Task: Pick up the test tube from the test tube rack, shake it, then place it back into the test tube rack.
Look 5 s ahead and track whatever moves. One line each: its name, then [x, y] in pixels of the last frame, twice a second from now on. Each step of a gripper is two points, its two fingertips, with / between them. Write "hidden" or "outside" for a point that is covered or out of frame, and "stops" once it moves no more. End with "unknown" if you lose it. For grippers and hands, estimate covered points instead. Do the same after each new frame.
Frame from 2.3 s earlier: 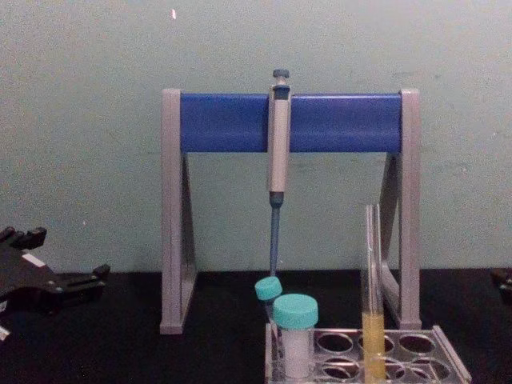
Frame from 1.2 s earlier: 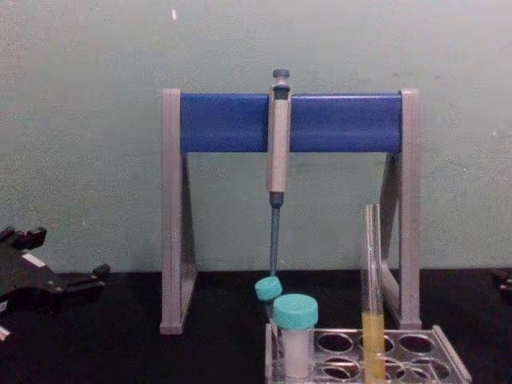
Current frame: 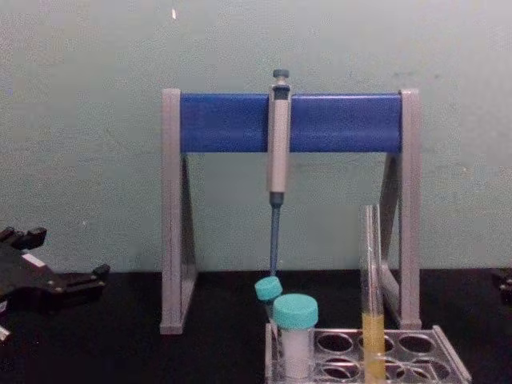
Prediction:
robot's right gripper: [498, 275]/outside [494, 276]/outside [478, 285]/outside [445, 293]/[503, 264] [400, 294]/[455, 267] [367, 289]/[420, 269] [350, 274]/[401, 259] [335, 272]/[386, 257] [334, 274]/[385, 258] [343, 270]/[376, 260] [356, 267]/[368, 263]

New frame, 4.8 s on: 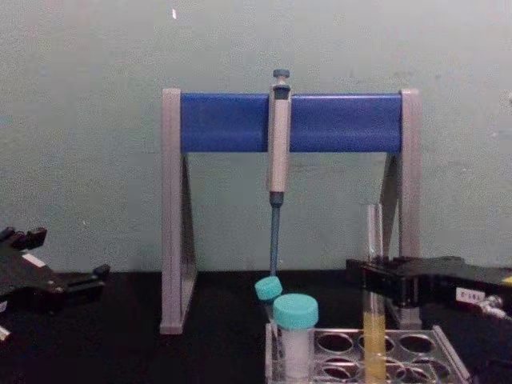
glass test tube with yellow liquid: [374, 301] [375, 299] [377, 298] [378, 296] [387, 263] [397, 220] [404, 217] [436, 217] [420, 237] [372, 220] [391, 217]
robot's right gripper: [351, 268]/[370, 262] [356, 267]/[368, 263] [354, 264]/[367, 260] [356, 261]/[369, 256] [365, 227]/[378, 222] [376, 179]/[389, 175] [377, 177]/[390, 172] [414, 179]/[427, 174] [394, 194]/[406, 189] [351, 181]/[363, 177] [366, 172]/[380, 167]

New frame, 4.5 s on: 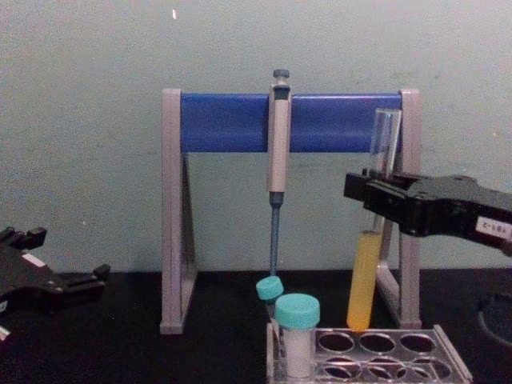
glass test tube with yellow liquid: [372, 220] [391, 217] [411, 213] [423, 220] [399, 226] [365, 222] [379, 201] [398, 205] [421, 213] [424, 226] [382, 230]
robot's right gripper: [351, 181]/[363, 177] [366, 172]/[380, 167] [384, 173]/[398, 169] [408, 180]/[421, 175] [372, 195]/[385, 189] [335, 182]/[348, 177] [361, 164]/[374, 160] [372, 168]/[385, 163] [399, 168]/[412, 163] [408, 188]/[420, 182] [353, 195]/[365, 189]

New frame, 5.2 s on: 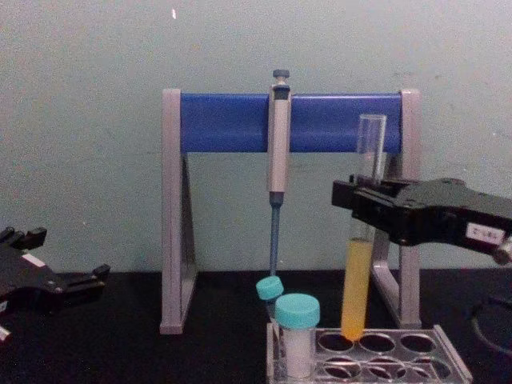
glass test tube with yellow liquid: [362, 227] [365, 210] [385, 207] [386, 205] [389, 203] [391, 223] [391, 242] [387, 258] [384, 274] [382, 291] [382, 299]
robot's right gripper: [338, 189]/[350, 184] [345, 174]/[358, 170] [365, 172]/[377, 168] [365, 170]/[378, 166] [369, 166]/[382, 162] [374, 185]/[387, 181] [368, 199]/[381, 195] [364, 217]/[376, 212] [362, 237]/[375, 231] [359, 257]/[372, 252] [360, 268]/[372, 262]

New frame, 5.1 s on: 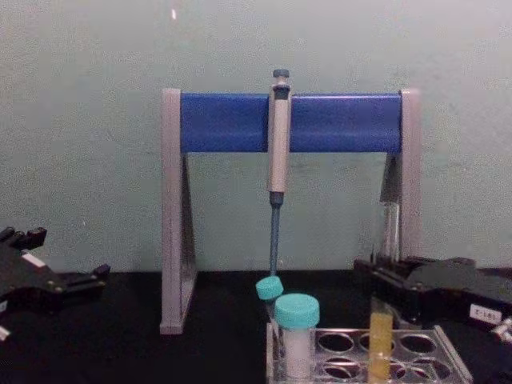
glass test tube with yellow liquid: [382, 300] [380, 302] [377, 301] [374, 301] stops
robot's right gripper: [360, 267]/[373, 262] [360, 267]/[373, 261] [345, 272]/[383, 255] [339, 276]/[391, 253] [384, 284]/[433, 256] [479, 271]/outside [474, 330]/outside [473, 341]/outside stops

